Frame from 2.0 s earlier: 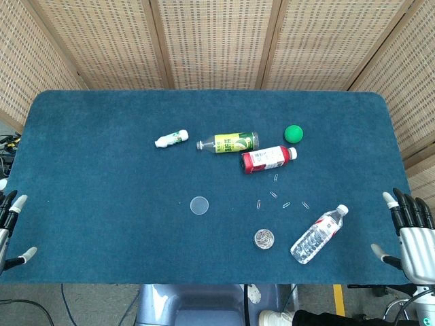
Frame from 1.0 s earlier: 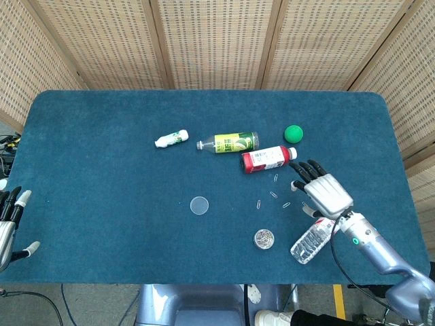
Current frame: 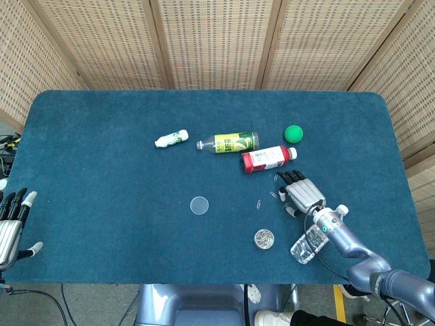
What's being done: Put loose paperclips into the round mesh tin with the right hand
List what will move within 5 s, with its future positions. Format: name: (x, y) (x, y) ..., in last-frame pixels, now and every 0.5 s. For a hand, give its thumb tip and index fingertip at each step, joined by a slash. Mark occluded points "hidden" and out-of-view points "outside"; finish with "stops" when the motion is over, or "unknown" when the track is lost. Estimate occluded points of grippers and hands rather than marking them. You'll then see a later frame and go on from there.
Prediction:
silver paperclip: (286, 204) (286, 204) (286, 204) (286, 205) (285, 204) (283, 203) (273, 211) (259, 225) (255, 231) hidden hidden
right robot hand: (287, 208)/(283, 200) (285, 208)/(282, 200) (286, 208)/(283, 202) (287, 206)/(285, 202) (287, 206)/(285, 202) (284, 203)/(283, 201) (274, 212)/(273, 209) (261, 226)/(258, 223) (258, 233)/(255, 229) (259, 235)/(257, 230) (264, 239)/(259, 231)

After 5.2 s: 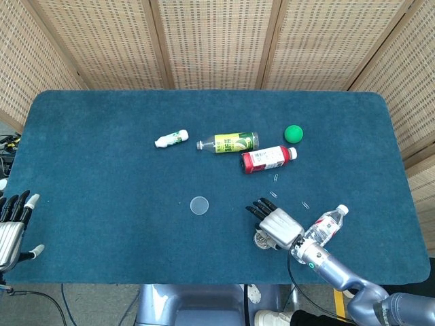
right robot hand: (266, 241)/(259, 231) (267, 221)/(264, 214) (262, 209)/(258, 204) (260, 208)/(257, 203) (261, 206)/(257, 203) (260, 206)/(257, 203) (262, 206)/(259, 202) (266, 207)/(262, 201) (265, 207)/(264, 201) (261, 208)/(259, 202) (260, 208)/(259, 202)

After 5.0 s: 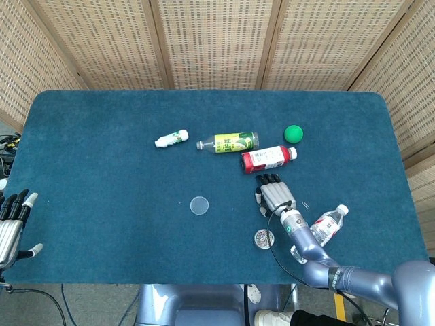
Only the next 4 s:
silver paperclip: (262, 205) (262, 205) (262, 206) (262, 210) (263, 225) (266, 238) stops
right robot hand: (260, 208)/(259, 202) (260, 208)/(260, 203) (261, 208)/(261, 205) (261, 211)/(261, 209) (262, 226)/(261, 223) (266, 240)/(265, 236) (265, 240)/(264, 237) (266, 240)/(262, 234) (274, 234)/(268, 224)

